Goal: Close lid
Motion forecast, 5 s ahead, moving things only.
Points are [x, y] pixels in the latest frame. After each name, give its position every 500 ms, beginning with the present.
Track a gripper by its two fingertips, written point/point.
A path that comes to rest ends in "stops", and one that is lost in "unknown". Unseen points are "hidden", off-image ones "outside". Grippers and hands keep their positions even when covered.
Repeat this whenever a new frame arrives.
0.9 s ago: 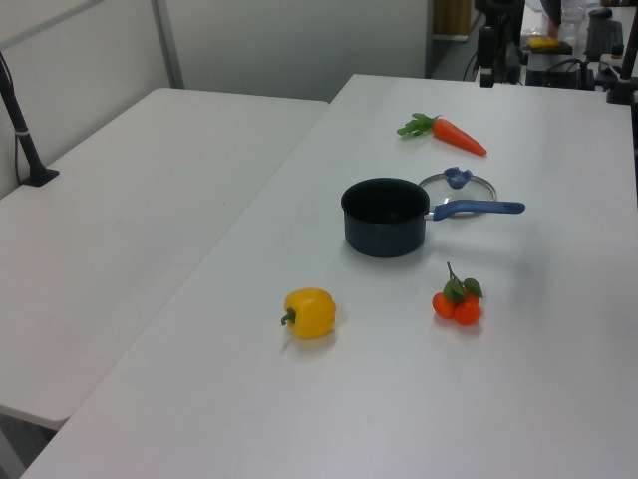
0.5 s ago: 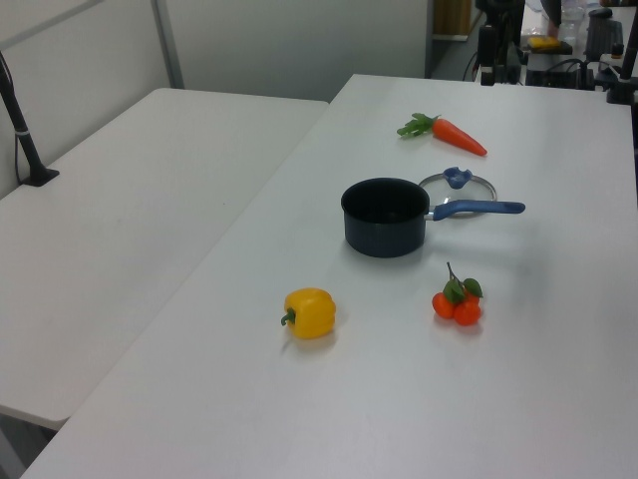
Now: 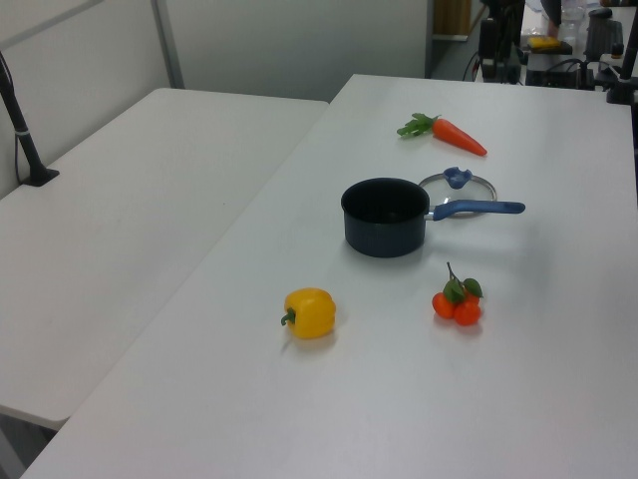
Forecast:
glass lid with blue knob: [458, 194] [458, 194] [458, 194] [458, 194] [457, 192] [454, 162] [432, 144] [408, 162] [395, 181] [389, 191] [386, 196]
gripper: [504, 59]/[490, 78] [496, 89]/[483, 108] [478, 144]/[465, 164] [465, 167]/[453, 187] [462, 172]/[454, 185] [464, 145]/[455, 157] [439, 116]/[430, 129] [413, 137]/[406, 151] [399, 160]/[392, 175] [395, 172]/[388, 187] [392, 172]/[385, 187]

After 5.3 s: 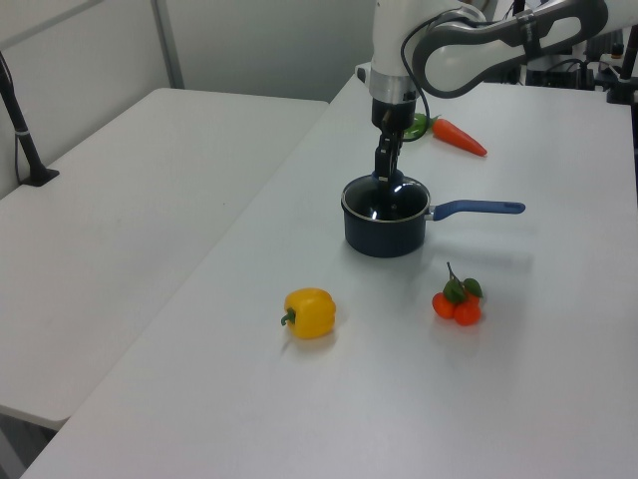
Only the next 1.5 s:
gripper: [391, 174]/[385, 189] [391, 174]/[385, 190] [391, 176]/[385, 191] [391, 160]/[381, 183]

